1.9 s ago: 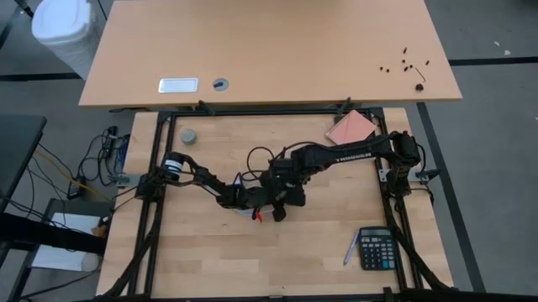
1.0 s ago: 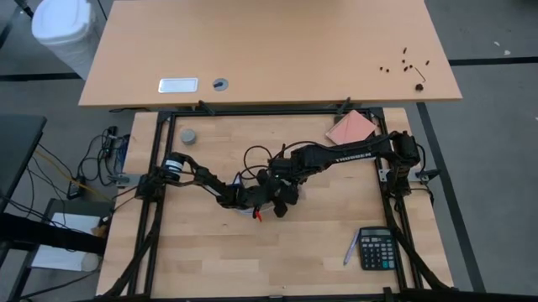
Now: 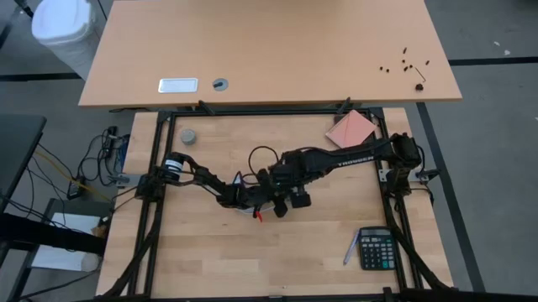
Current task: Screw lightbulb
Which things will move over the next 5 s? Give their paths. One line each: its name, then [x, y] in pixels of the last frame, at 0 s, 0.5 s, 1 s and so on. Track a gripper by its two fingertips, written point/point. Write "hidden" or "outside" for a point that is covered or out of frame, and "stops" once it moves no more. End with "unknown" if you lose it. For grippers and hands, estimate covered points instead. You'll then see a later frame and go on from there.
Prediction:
robot's right gripper: [293, 193]/[290, 172] [293, 189]/[286, 169] [290, 193]/[282, 172] [288, 195]/[281, 176] [287, 190]/[282, 177] [287, 187]/[284, 173] [288, 189]/[284, 175] [286, 186]/[286, 172] [284, 183]/[289, 169] [282, 181]/[291, 170] [280, 185]/[290, 172]

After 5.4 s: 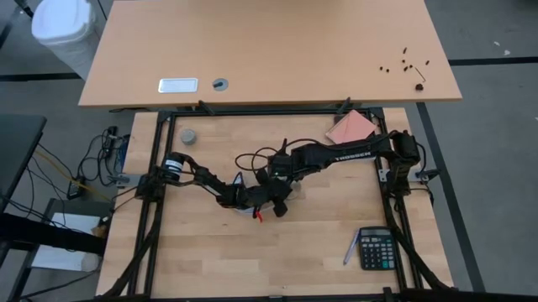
robot's right gripper: [280, 185]/[292, 168] [281, 184]/[292, 167] [287, 191]/[290, 169] [292, 192]/[285, 171] [294, 193]/[285, 173] [296, 195]/[282, 177] [295, 197]/[282, 180] [296, 196]/[283, 179] [295, 195]/[283, 180] [294, 193]/[286, 182] [293, 194]/[289, 181]

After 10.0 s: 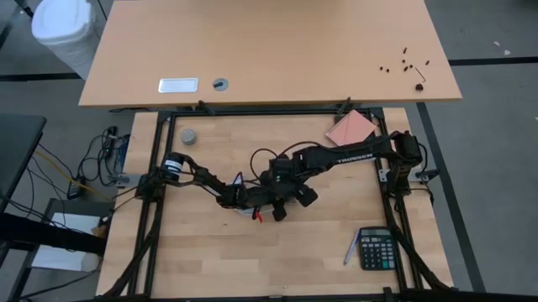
robot's right gripper: [292, 194]/[283, 182] [288, 195]/[286, 181] [284, 191]/[290, 179] [281, 192]/[287, 175] [285, 194]/[283, 173] [298, 191]/[282, 176] [300, 187]/[280, 180] [299, 189]/[279, 183] [296, 189]/[282, 183] [298, 190]/[285, 182] [295, 195]/[285, 182]

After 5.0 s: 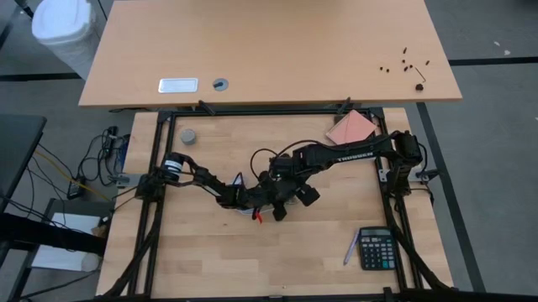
robot's right gripper: [295, 195]/[285, 182] [290, 193]/[286, 179] [285, 189]/[289, 175] [283, 186]/[290, 174] [287, 193]/[286, 173] [295, 194]/[282, 175] [300, 188]/[280, 181] [297, 189]/[280, 183] [295, 189]/[283, 183] [294, 195]/[284, 185] [292, 198]/[286, 185]

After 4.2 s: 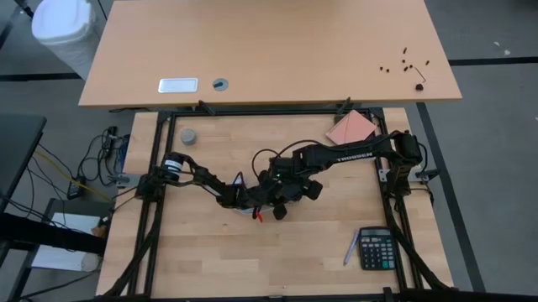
white light bulb: hidden hidden hidden hidden hidden hidden [295, 188] [297, 199] [296, 205] stops
round white bulb socket: [294, 195] [294, 195] [294, 195] [294, 195] [294, 195] [294, 196] [294, 199] [295, 209] [294, 214] stops
robot's left gripper: [289, 185]/[293, 194] [289, 186]/[293, 194] [288, 186]/[293, 194] [288, 185]/[293, 193] [288, 185]/[292, 193] [288, 185]/[292, 193] [291, 192]/[293, 201] [293, 202]/[293, 211] [293, 207]/[292, 216] stops
robot's right gripper: [295, 191]/[283, 183] [294, 196]/[284, 185] [291, 197]/[288, 183] [286, 193]/[292, 181] [287, 190]/[291, 175] [293, 184]/[295, 165] [310, 196]/[308, 178] [307, 208]/[302, 190] [297, 214]/[291, 197] [292, 220]/[284, 201] [289, 218]/[282, 199]

